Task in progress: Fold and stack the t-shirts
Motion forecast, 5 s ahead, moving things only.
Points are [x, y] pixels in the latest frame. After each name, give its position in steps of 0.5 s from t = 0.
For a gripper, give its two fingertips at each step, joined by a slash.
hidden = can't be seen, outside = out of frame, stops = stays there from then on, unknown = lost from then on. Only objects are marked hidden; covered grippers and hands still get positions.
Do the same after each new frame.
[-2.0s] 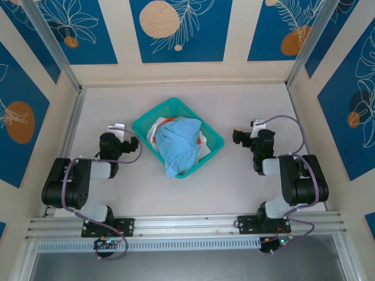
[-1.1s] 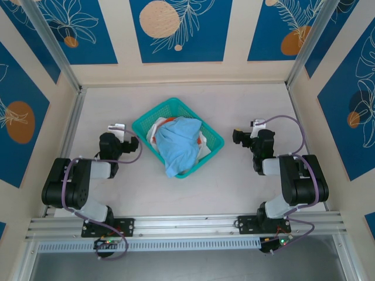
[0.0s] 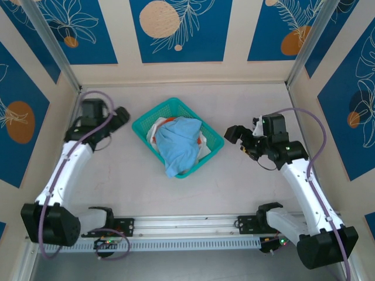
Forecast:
light blue t-shirt: [178, 144] [178, 144] [179, 141] [126, 100] [114, 107] [147, 134] [160, 143] [163, 145] [161, 145] stops
teal plastic basket: [178, 138] [178, 138] [177, 138] [171, 139] [213, 119] [253, 112] [270, 113] [272, 114] [274, 114] [285, 116] [283, 105]
robot's left gripper: [109, 126]/[125, 115] [173, 136]/[188, 136] [178, 129]/[178, 129] [116, 78]/[116, 78] [97, 83]/[97, 83] [145, 116]/[145, 116] [159, 124]/[159, 124] [164, 125]/[164, 125] [161, 126]/[161, 126] [160, 127]/[160, 127] [154, 128]/[154, 128]
robot's right gripper: [226, 135]/[241, 147] [224, 153]/[240, 163] [216, 152]/[231, 160] [213, 148]/[217, 150] [243, 133]/[244, 134] [291, 129]/[291, 131] [302, 134]/[303, 138] [274, 104]/[286, 118] [239, 120]/[252, 123] [255, 116]/[258, 117] [252, 105]/[255, 105]

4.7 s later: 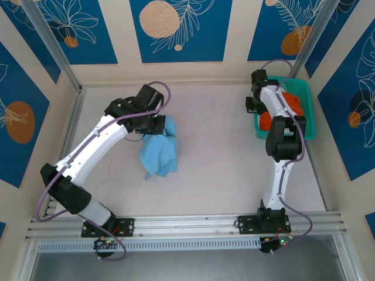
light blue t-shirt: [159, 147] [160, 145] [172, 140] [188, 144] [190, 145] [190, 145] [190, 145] [190, 144] [189, 144] [188, 139] [169, 142]
teal plastic basket: [284, 108] [282, 103] [281, 99] stops
robot's left gripper: [157, 128]/[157, 128] [152, 129]/[152, 129] [171, 112]/[179, 112] [157, 142]/[170, 138] [176, 157]/[186, 154] [176, 162]/[186, 161] [182, 159]/[182, 159] [186, 145]/[186, 145] [182, 150]/[189, 149] [187, 143]/[187, 143] [138, 59]/[138, 59]
robot's right gripper: [253, 112]/[256, 112] [253, 105]/[261, 104] [229, 84]/[250, 89] [217, 141]/[231, 150] [205, 149]/[219, 158] [207, 153]/[221, 163] [209, 155]/[217, 162] [202, 155]/[207, 159] [200, 153]/[206, 158] [203, 149]/[210, 156] [210, 110]/[221, 122]

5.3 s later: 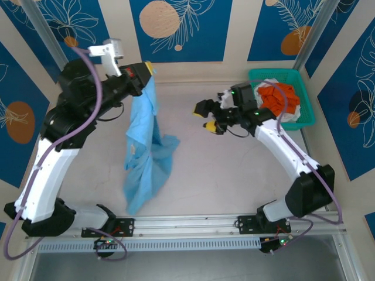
light blue t-shirt: [148, 151] [153, 157] [152, 156] [153, 149] [149, 128] [162, 134] [199, 137] [199, 136] [198, 134] [168, 137] [156, 138]
robot's left gripper: [150, 65]/[150, 65] [150, 81]/[150, 81] [111, 103]/[111, 103] [103, 105]/[103, 105] [82, 79]/[82, 79] [110, 55]/[110, 55] [125, 121]/[141, 114] [158, 152]/[175, 150] [168, 150]/[168, 150] [117, 133]/[127, 128] [122, 162]/[135, 157]
robot's right gripper: [193, 113]/[204, 125] [181, 129]/[194, 139] [171, 140]/[181, 144] [174, 139]/[174, 139] [212, 105]/[212, 105] [233, 104]/[234, 104] [245, 137]/[257, 147] [240, 146]/[252, 156] [237, 148]/[248, 157] [229, 144]/[241, 153] [188, 140]/[199, 145]

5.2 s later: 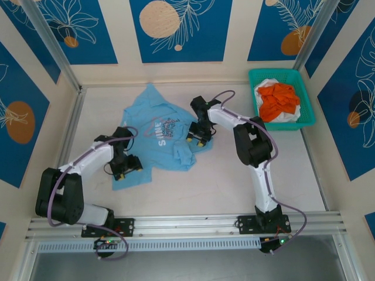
light blue t-shirt: [156, 138] [165, 133] [172, 130] [169, 131] [169, 132] [175, 138] [181, 145] [181, 145] [181, 145] [181, 145] [181, 140]
robot's left gripper: [125, 177]/[138, 171] [123, 183]/[135, 177] [124, 168]/[138, 161] [112, 170]/[125, 162] [120, 172]/[126, 167] [121, 171]/[124, 169] [117, 170]/[126, 165] [114, 171]/[123, 166] [110, 169]/[119, 165] [113, 169]/[120, 166] [119, 166]/[119, 166]
robot's right gripper: [191, 141]/[198, 144] [209, 125]/[217, 129] [220, 106]/[231, 112] [216, 128]/[224, 134] [219, 132]/[219, 132] [235, 179]/[238, 182] [240, 175]/[250, 187] [240, 178]/[248, 187] [241, 181]/[243, 183] stops

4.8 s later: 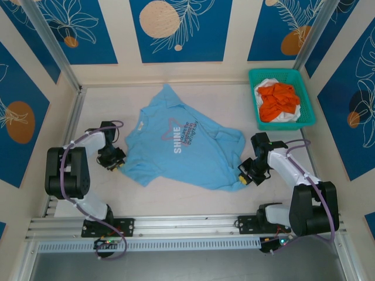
light blue t-shirt: [181, 145] [181, 132] [182, 129] [184, 133] [186, 136] [187, 158] [189, 162] [192, 157] stops
robot's left gripper: [117, 168]/[120, 167] [119, 143]/[119, 143] [114, 41]/[114, 41] [109, 28]/[109, 28] [127, 172]/[127, 172] [123, 192]/[123, 192] [133, 156]/[133, 156] [151, 126]/[151, 126] [137, 132]/[151, 124] [126, 161]/[141, 157] [131, 166]/[131, 166]
robot's right gripper: [242, 180]/[243, 181] [240, 156]/[240, 157] [236, 62]/[237, 63] [243, 45]/[243, 45] [241, 171]/[241, 171] [243, 182]/[243, 182] [254, 175]/[254, 175] [260, 174]/[260, 174] [261, 157]/[267, 168] [233, 163]/[241, 171] [230, 167]/[239, 175]

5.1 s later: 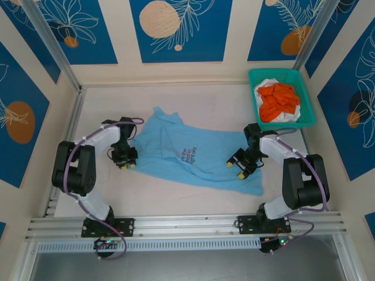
light blue t-shirt: [193, 156] [193, 156] [190, 157] [184, 159] [181, 158] [180, 156] [173, 142] stops
robot's left gripper: [127, 168]/[131, 167] [126, 160]/[134, 158] [128, 163]/[128, 163] [112, 179]/[114, 178] [120, 151]/[127, 148] [131, 151]/[137, 149] [116, 134]/[123, 129] [134, 136]/[144, 128] [144, 151]/[149, 143] [146, 147]/[148, 145] [146, 151]/[149, 146]
robot's right gripper: [230, 167]/[238, 175] [228, 167]/[237, 175] [228, 167]/[237, 175] [233, 168]/[241, 177] [225, 146]/[234, 154] [214, 143]/[223, 148] [202, 116]/[213, 124] [195, 129]/[207, 137] [196, 154]/[208, 160] stops

